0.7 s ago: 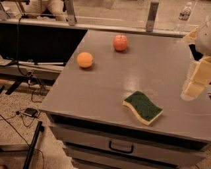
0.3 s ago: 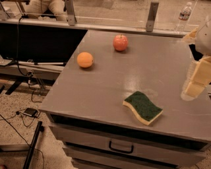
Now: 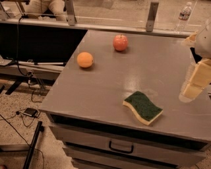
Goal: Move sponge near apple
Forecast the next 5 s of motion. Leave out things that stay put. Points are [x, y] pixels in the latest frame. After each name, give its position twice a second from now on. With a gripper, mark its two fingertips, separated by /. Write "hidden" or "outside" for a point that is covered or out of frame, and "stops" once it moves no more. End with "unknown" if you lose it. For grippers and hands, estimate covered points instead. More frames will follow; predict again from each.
green and yellow sponge: [142, 108] [142, 108] [142, 108] [142, 108] [143, 105] [143, 103] [143, 103] [143, 103] [143, 102] [143, 102] [141, 102]
robot gripper: [183, 99]/[181, 44] [169, 111]/[174, 59] [147, 128]/[160, 80] [146, 123]/[155, 86] [145, 116]/[152, 92] [145, 116]/[152, 92] [146, 124]/[157, 84] [146, 126]/[161, 83] [145, 119]/[157, 91] [145, 113]/[152, 97] [144, 113]/[151, 96]

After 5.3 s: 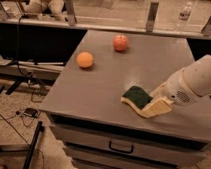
green and yellow sponge: [140, 101] [141, 86] [144, 68] [146, 55] [148, 52] [143, 54] [137, 57] [134, 58] stops
robot gripper: [142, 113]/[149, 96] [143, 97]/[151, 81] [145, 77]/[153, 63] [146, 62]/[154, 50] [148, 57]/[156, 48] [143, 60]/[150, 50] [138, 62]/[145, 53] [135, 63]/[142, 54] [135, 64]/[142, 55] [137, 61]/[146, 51] [140, 58]/[150, 47]

